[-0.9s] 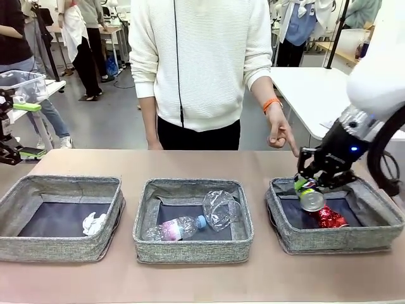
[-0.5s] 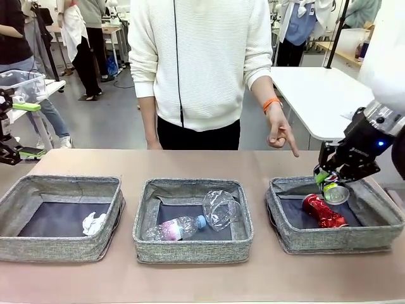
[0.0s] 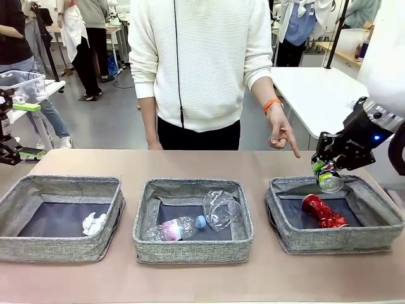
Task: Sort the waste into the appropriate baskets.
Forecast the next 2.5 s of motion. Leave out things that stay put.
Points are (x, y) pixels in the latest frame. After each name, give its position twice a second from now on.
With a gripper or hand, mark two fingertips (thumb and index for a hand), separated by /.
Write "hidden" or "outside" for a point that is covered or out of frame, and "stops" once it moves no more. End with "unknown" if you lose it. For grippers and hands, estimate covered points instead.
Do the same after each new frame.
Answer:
black Pepsi can: (327, 174) (313, 197) (305, 211) stops
crushed red can: (324, 212) (330, 212) (333, 212) stops
hand on the left: (161, 156)/(156, 166) (160, 156)/(156, 166) (158, 157)/(154, 167) (149, 157)/(146, 167) (143, 156)/(140, 166) (144, 156)/(140, 166)
hand on the right: (273, 143)/(299, 158) (272, 143)/(297, 158) (250, 135)/(259, 142) (227, 142)/(227, 146) (225, 159)/(230, 168) (225, 159)/(230, 169)
robot's right gripper: (332, 175)/(312, 165) (333, 174)/(309, 163) (337, 174)/(307, 159) (330, 158)/(317, 123) (355, 148)/(362, 103) (354, 143)/(361, 97)

